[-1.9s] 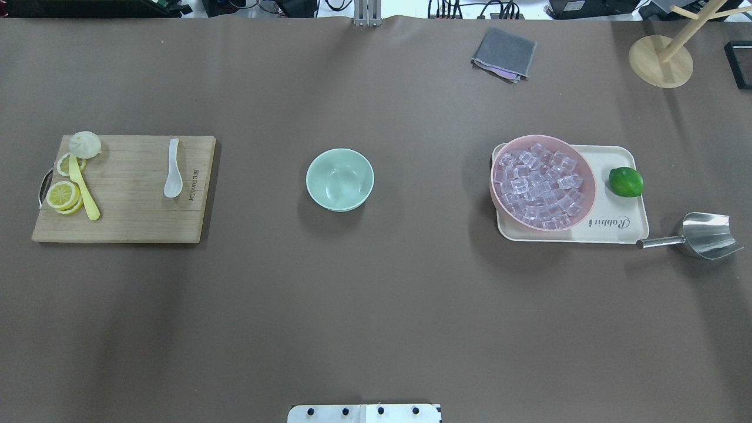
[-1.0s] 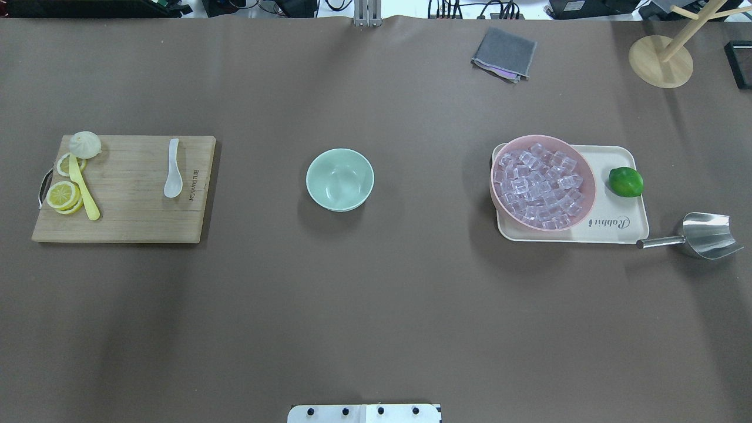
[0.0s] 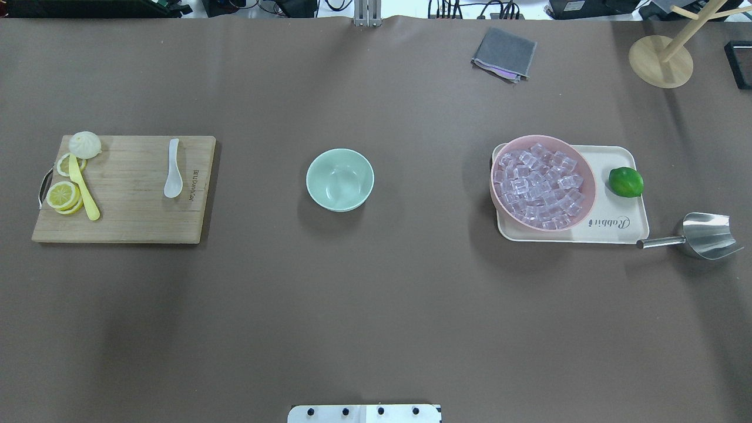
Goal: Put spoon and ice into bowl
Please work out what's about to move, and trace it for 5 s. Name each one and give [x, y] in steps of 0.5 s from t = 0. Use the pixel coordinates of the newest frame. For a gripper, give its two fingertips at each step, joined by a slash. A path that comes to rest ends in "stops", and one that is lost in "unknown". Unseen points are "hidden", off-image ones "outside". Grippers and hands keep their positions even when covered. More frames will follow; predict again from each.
white ceramic spoon: [173, 170] [173, 170] [173, 170] [173, 170] [173, 170] [173, 170] [173, 170] [172, 170] [170, 171] [206, 160] [265, 154]
robot's left gripper: outside outside outside [51, 117]/[90, 123] [112, 137]/[152, 138] [137, 150]/[176, 149] [153, 160]/[187, 158] [162, 160]/[184, 159] [172, 159]/[180, 158] [197, 143]/[204, 142] [259, 136]/[266, 133]
robot's right gripper: outside outside [656, 132]/[693, 115] [572, 142]/[615, 130] [544, 156]/[593, 146] [535, 161]/[584, 151] [534, 162]/[583, 152] [534, 162]/[583, 152] [534, 163]/[583, 152] [525, 166]/[573, 155] [507, 166]/[554, 153]

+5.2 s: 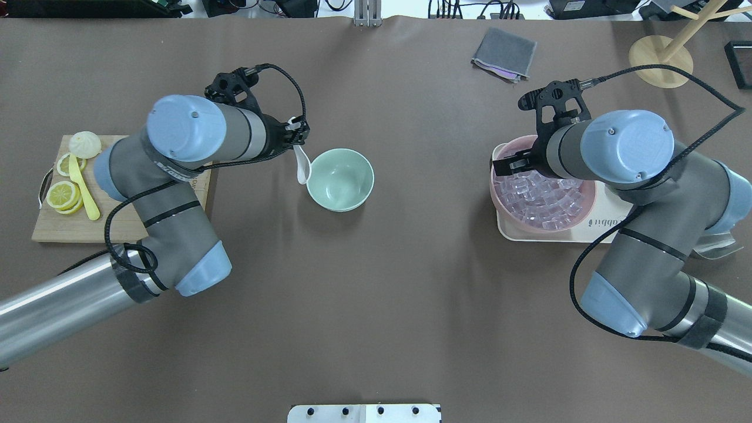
white ceramic spoon: [301, 159] [326, 172] [333, 177] stops
clear ice cube: [521, 172] [521, 172] [521, 172] [521, 172] [521, 172] [521, 172] [521, 172] [521, 172] [521, 172] [520, 167] [504, 154]
robot's left gripper: [291, 141]/[298, 138] [321, 159]/[328, 155] [321, 165]/[334, 159] [283, 155]/[326, 143] [155, 113]/[199, 118] [90, 108]/[131, 118] [87, 109]/[128, 119] [87, 109]/[129, 119] [87, 110]/[129, 120] [87, 111]/[129, 120] [55, 94]/[98, 105]
robot's right gripper: [506, 164]/[551, 151] [504, 162]/[549, 148] [505, 163]/[550, 148] [507, 159]/[553, 149] [511, 159]/[557, 155] [517, 163]/[560, 160] [515, 164]/[548, 162] [516, 164]/[543, 162] [519, 164]/[543, 163] [523, 157]/[535, 156] [501, 139]/[513, 138]

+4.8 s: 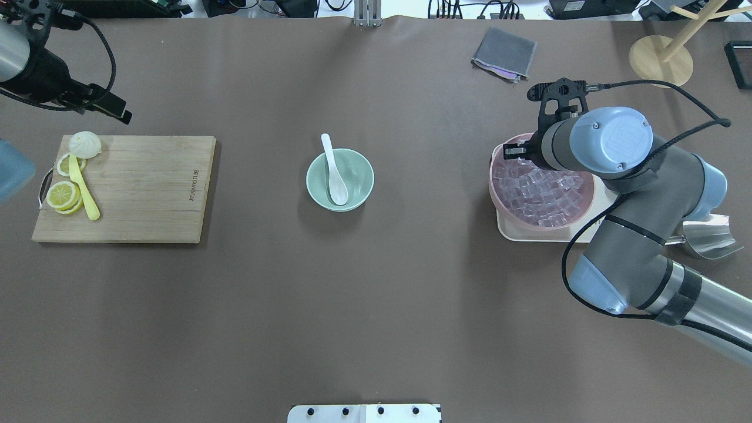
clear ice cube: [518, 160] [480, 144] [435, 155] hidden hidden hidden hidden hidden [354, 189] stops
robot's left gripper: [78, 104]/[120, 114] outside/[28, 90] outside outside outside outside outside outside outside stops
robot's right gripper: [514, 147]/[526, 146] [475, 133]/[488, 132] [435, 143]/[447, 142] [383, 158]/[396, 158] [351, 177]/[364, 177] [340, 193]/[353, 193] [319, 188]/[353, 186] [332, 151]/[378, 152] [434, 111]/[481, 112] [584, 104]/[633, 95] outside

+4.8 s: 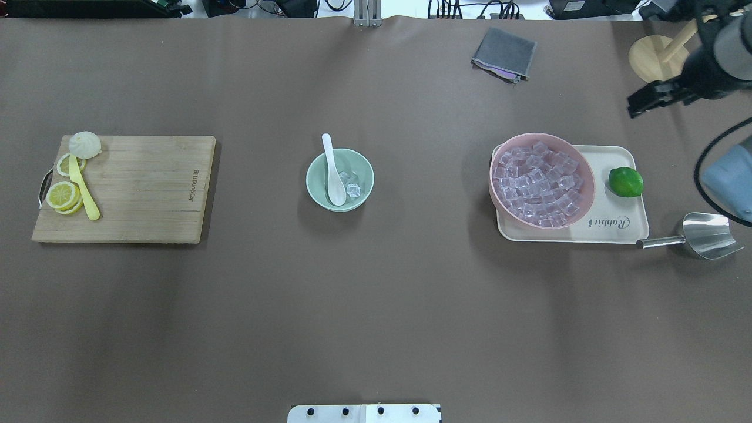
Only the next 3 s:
robot's right gripper: [692, 129]/[744, 113] outside outside outside stops

